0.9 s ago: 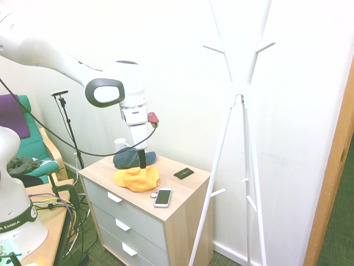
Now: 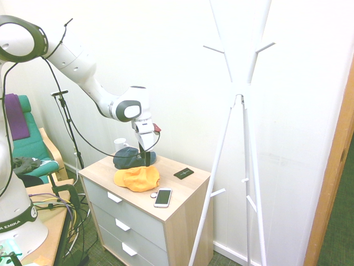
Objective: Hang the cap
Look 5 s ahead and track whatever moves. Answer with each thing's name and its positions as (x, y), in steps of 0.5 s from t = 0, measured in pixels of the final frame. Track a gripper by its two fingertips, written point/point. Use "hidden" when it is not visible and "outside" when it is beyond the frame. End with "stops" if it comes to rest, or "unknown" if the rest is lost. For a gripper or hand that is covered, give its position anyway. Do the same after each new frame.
yellow cap: (138, 178) (138, 178) (138, 178) (138, 178) (138, 179) (142, 178) (157, 164) (167, 127) (174, 94) (175, 62) (186, 53)
gripper: (147, 163)/(143, 156) (150, 167)/(146, 161) (147, 169)/(143, 162) (146, 171)/(142, 165) (145, 169)/(143, 166) (146, 169)/(145, 168) (154, 152)/(153, 152) (161, 115)/(160, 116) (166, 71)/(166, 72) (167, 34)/(167, 36) (171, 17)/(171, 19)

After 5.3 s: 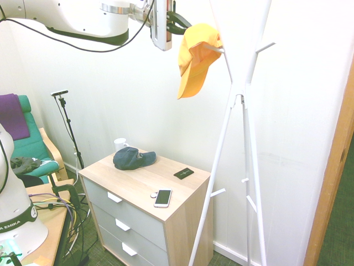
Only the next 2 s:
yellow cap: (197, 58) (198, 71) (200, 77) (205, 83) (207, 85)
gripper: (188, 28)/(188, 30) (188, 48)/(187, 49) (187, 55)/(187, 57) (187, 51)/(186, 58) (184, 56)/(181, 68)

